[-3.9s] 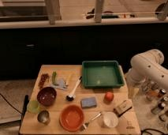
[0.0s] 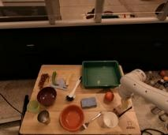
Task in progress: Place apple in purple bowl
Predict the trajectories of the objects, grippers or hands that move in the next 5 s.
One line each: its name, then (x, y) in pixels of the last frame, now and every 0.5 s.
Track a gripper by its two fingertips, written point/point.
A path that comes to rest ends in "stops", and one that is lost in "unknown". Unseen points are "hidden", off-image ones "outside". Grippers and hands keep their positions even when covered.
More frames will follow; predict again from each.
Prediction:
red apple: (109, 97) (109, 97) (109, 97) (109, 97) (109, 97) (109, 97) (109, 97) (109, 97) (110, 97) (109, 97) (106, 96)
robot's right gripper: (125, 109)/(116, 91) (125, 110)/(115, 93) (124, 110)/(114, 94) (123, 109)/(112, 93) (121, 107)/(109, 92) (118, 105)/(105, 92) (117, 105)/(104, 92) (112, 102)/(106, 96) (110, 100)/(109, 99) (109, 98)/(108, 98) (109, 96)/(108, 95)

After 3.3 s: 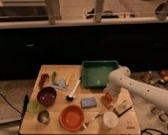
red apple: (109, 97) (109, 97) (110, 97) (107, 96) (104, 95) (101, 94) (97, 93) (92, 94) (87, 94) (82, 95) (77, 96)
robot's right gripper: (114, 103)/(105, 94) (110, 100)/(108, 99) (110, 99)/(109, 98) (109, 97)/(108, 96) (108, 94)/(107, 94) (104, 94)/(103, 93) (98, 95)/(97, 95) (91, 99)/(90, 99) (84, 103)/(82, 103) (76, 105)/(75, 105) (69, 106)/(68, 106)

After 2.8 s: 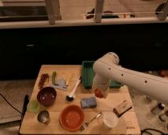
red apple: (99, 93) (94, 94) (89, 94) (84, 95) (79, 95) (74, 96) (69, 97) (63, 97) (58, 98) (53, 99) (48, 99)
robot's right gripper: (99, 95)/(98, 94) (93, 98)/(92, 97) (85, 102)/(84, 101) (78, 105)/(77, 104) (72, 106)/(70, 106) (67, 105)/(66, 105) (62, 104)/(61, 104) (58, 102)/(56, 102) (54, 101)/(52, 101) (49, 101)/(48, 101) (47, 102)/(46, 103)

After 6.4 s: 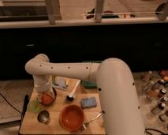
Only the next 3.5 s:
red apple: (47, 99) (46, 95) (44, 92) (44, 90) (45, 92) (46, 94) (47, 96) (49, 97)
robot's right gripper: (46, 102)/(45, 102) (44, 99)/(42, 99) (45, 94)/(38, 96) (51, 90)/(32, 95) (51, 90)/(31, 95) (51, 90)/(31, 95) (51, 89)/(31, 95) (52, 87)/(31, 93)

